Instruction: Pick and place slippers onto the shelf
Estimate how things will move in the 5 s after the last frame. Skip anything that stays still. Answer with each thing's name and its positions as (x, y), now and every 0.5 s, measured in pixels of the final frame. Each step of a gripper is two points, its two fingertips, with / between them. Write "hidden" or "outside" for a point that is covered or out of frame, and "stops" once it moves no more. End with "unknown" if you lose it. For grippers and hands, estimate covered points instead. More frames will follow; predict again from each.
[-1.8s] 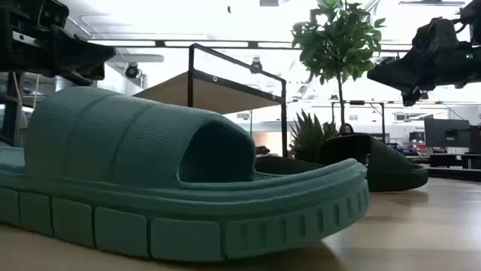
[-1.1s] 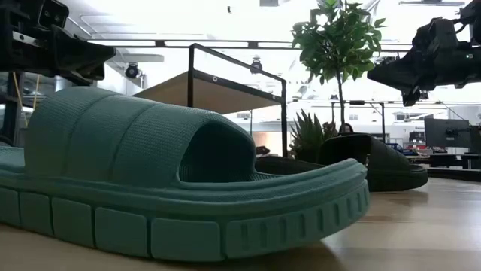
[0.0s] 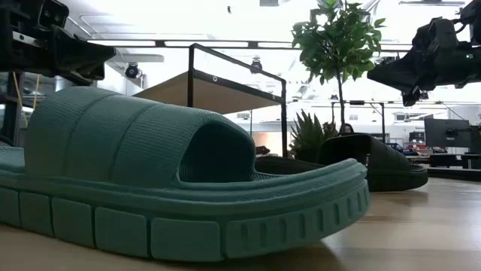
robot's left gripper: (118, 53)/(118, 53) (117, 52)/(117, 52) (118, 50)/(118, 50) (118, 46)/(118, 46) (118, 46)/(118, 46) outside outside outside outside outside outside
robot's right gripper: (366, 76)/(366, 76) (366, 77)/(366, 77) (366, 76)/(366, 76) (365, 77)/(365, 77) (377, 19)/(377, 19) (362, 7)/(362, 7) (360, 15)/(360, 15) outside outside outside outside

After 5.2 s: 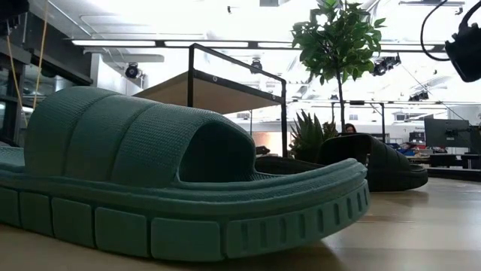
teal slipper: hidden hidden hidden hidden hidden (471, 104) (421, 28) (344, 17) (314, 8) (286, 12) (276, 16)
robot's left gripper: outside outside outside outside outside outside outside outside outside outside (197, 6)/outside

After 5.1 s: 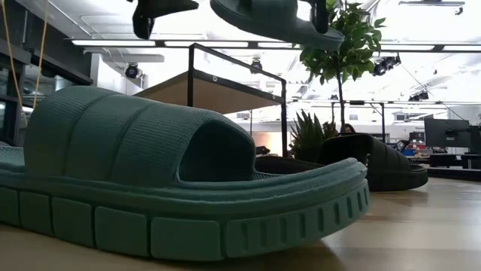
teal slipper: (275, 17) (272, 15) (263, 17) (262, 15) (262, 15) (259, 12) (226, 19) (174, 36) (167, 44) (163, 53) (167, 18)
robot's left gripper: (200, 6)/outside (211, 11)/outside (216, 9)/outside (216, 7)/outside (216, 4)/(217, 1) (214, 9)/(215, 6) (177, 4)/(178, 2) (137, 26)/(138, 24) (132, 33)/(134, 31) (128, 40)/(130, 38) outside

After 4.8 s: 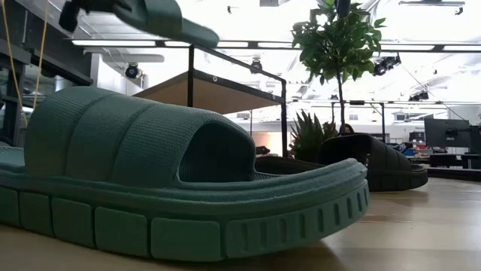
teal slipper: (164, 20) (171, 15) (165, 26) (155, 42) (145, 58) (135, 75) (128, 79) (125, 82) (127, 88) stops
robot's left gripper: (126, 8)/(127, 7) outside (131, 4)/(133, 3) (117, 25)/(119, 23) (122, 48)/(123, 46) (106, 66)/(108, 64) (97, 72)/(99, 70) (96, 75)/(98, 73) (100, 87)/(102, 85) (100, 90)/(102, 87) (96, 86)/(102, 77)

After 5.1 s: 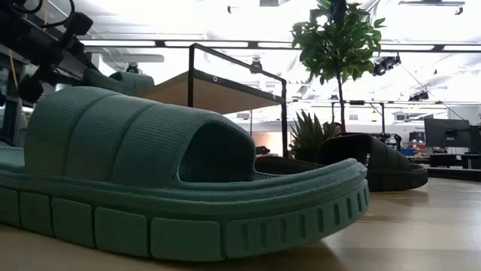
robot's left gripper: (95, 84)/(102, 75) (91, 89)/(102, 74) (92, 94)/(104, 78) (93, 96)/(105, 81) (92, 98)/(104, 82) (93, 96)/(105, 79) (98, 90)/(102, 84) (99, 90)/(99, 89) (97, 91)/(97, 90) stops

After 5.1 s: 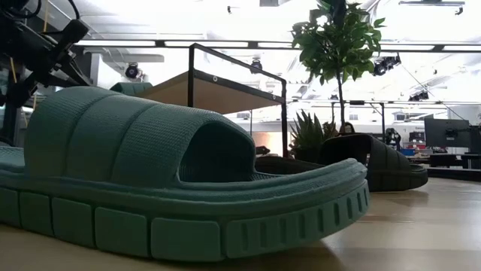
robot's left gripper: (95, 91)/(95, 91) (99, 89)/(99, 89) (128, 29)/(128, 29) (139, 32)/(139, 32) (125, 45)/(125, 45) (166, 25)/(166, 24) (172, 49)/(180, 22) (162, 83)/(182, 29) (183, 115)/(209, 57) (190, 101)/(217, 38) (208, 66)/(221, 20)

